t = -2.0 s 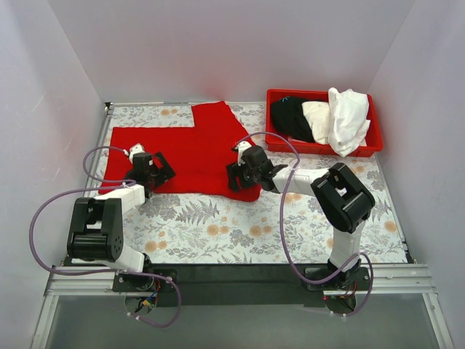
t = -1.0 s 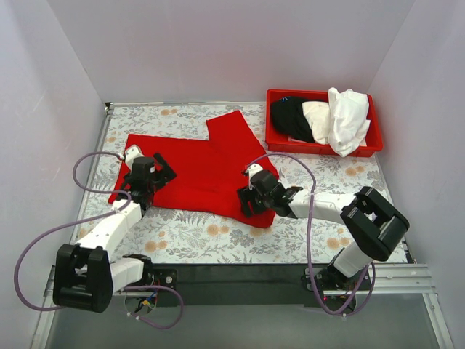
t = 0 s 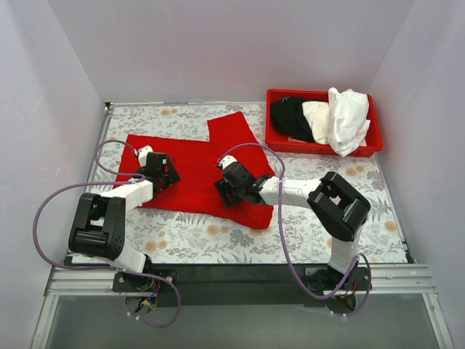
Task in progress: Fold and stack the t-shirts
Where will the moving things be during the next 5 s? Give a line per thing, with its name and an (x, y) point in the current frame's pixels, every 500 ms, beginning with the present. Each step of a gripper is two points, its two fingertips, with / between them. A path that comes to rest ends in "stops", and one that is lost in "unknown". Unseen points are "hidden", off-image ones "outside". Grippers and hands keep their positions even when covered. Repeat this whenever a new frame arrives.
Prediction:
red t-shirt: (201, 172) (198, 178) (207, 185) (213, 188) (211, 188) (212, 187) (215, 186) (218, 187) stops
robot's left gripper: (152, 189)/(172, 178) (152, 197)/(174, 187) (159, 194)/(182, 185) (148, 167)/(171, 153) (156, 173)/(178, 160) (165, 177)/(185, 165) (167, 179)/(187, 168) (170, 189)/(191, 178) (172, 195)/(193, 184) (157, 176)/(179, 162) (133, 171)/(152, 156)
robot's right gripper: (225, 201)/(240, 192) (225, 209)/(239, 199) (236, 216)/(251, 206) (228, 208)/(243, 197) (239, 214)/(255, 204) (254, 211)/(271, 203) (261, 205)/(279, 200) (265, 200)/(283, 195) (270, 199)/(289, 195) (267, 201)/(285, 195) (266, 203)/(284, 195)

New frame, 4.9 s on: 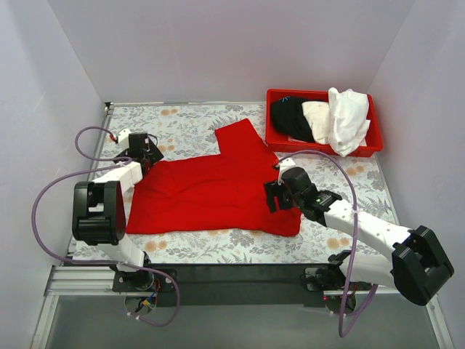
robot's left gripper: (134, 171)/(154, 156) (126, 167)/(143, 154) (127, 168)/(138, 159) (130, 165)/(137, 160) (134, 164)/(135, 162) (136, 162)/(138, 161) stops
robot's right gripper: (267, 202)/(284, 195) (263, 207)/(279, 199) (262, 207)/(279, 198) (262, 207)/(279, 198) (262, 206)/(279, 198) (246, 170)/(264, 162) (231, 124)/(247, 118) (246, 114)/(262, 110) (240, 120)/(255, 115) (239, 130)/(253, 126) (244, 130)/(253, 128)

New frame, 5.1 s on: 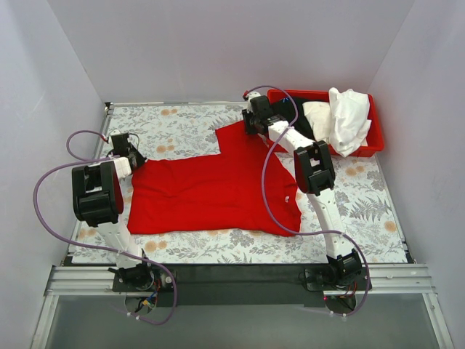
red t-shirt: (219, 189) (219, 189) (219, 188) (216, 191) (216, 197) (217, 202) stops
robot's left gripper: (140, 162)/(141, 161) (139, 162)/(141, 161) (136, 153)/(138, 152) (127, 156)/(129, 155) (124, 166)/(125, 165) (117, 181)/(118, 179) (116, 192)/(120, 186) (108, 198)/(121, 176) (138, 183)/(156, 167) (146, 186)/(164, 171) (145, 185)/(164, 170)
robot's right gripper: (246, 130)/(251, 129) (247, 132)/(249, 131) (241, 117)/(243, 117) (255, 138)/(258, 137) (266, 155)/(268, 154) (273, 169)/(276, 168) (280, 190)/(282, 189) (280, 202)/(294, 198) (260, 191)/(273, 186) (255, 191)/(266, 187) (258, 190)/(264, 188)

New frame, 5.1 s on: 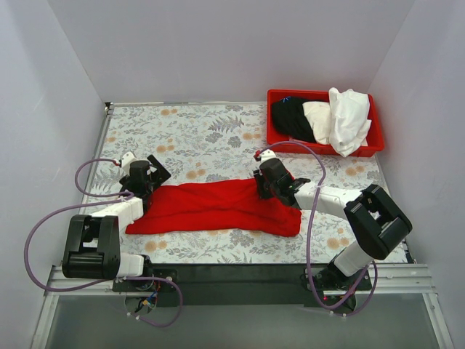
robot's left gripper: (145, 185)/(164, 170) (144, 185)/(163, 169) (142, 185)/(161, 170) (137, 186)/(156, 170) (128, 190)/(145, 173) (128, 193)/(139, 182) (131, 190)/(135, 186) (132, 188)/(133, 186) stops
robot's right gripper: (257, 190)/(263, 188) (260, 193)/(262, 192) (257, 201)/(259, 200) (253, 209)/(261, 206) (255, 198)/(266, 194) (254, 197)/(266, 192) (261, 194)/(274, 191) (258, 195)/(268, 193) (260, 194)/(263, 193) (259, 193)/(261, 192) (251, 208)/(253, 207)

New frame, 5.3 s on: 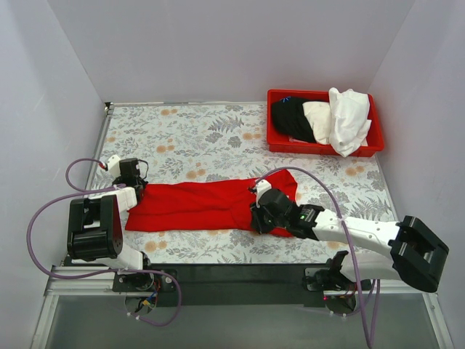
robot's left gripper: (135, 186)/(137, 184) (134, 187)/(135, 185) (133, 186)/(135, 184) (134, 187)/(135, 185) (134, 184)/(135, 183) (130, 181)/(132, 179) (129, 181)/(132, 178) (152, 165)/(172, 154) (208, 183)/(229, 179) (220, 199)/(240, 197) (221, 198)/(241, 196)
robot's right gripper: (250, 224)/(254, 222) (264, 201)/(279, 197) (278, 171)/(291, 170) (277, 172)/(289, 171) (281, 177)/(285, 176) (287, 175)/(289, 175) (286, 171)/(291, 171) (275, 176)/(287, 174) (267, 199)/(277, 196) (270, 201)/(273, 201) (273, 206)/(276, 205)

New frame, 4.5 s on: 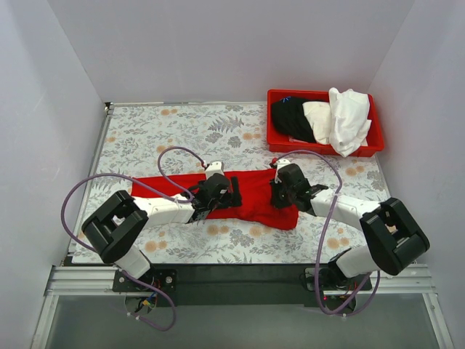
robot's right gripper: (270, 201)/(273, 201) (273, 207)/(277, 206) (276, 207)/(279, 206) (274, 209)/(280, 207) (271, 207)/(278, 205) (268, 202)/(276, 199) (273, 198)/(281, 195) (263, 198)/(272, 195) (262, 197)/(271, 194) (264, 197)/(272, 194) (265, 200)/(273, 197)

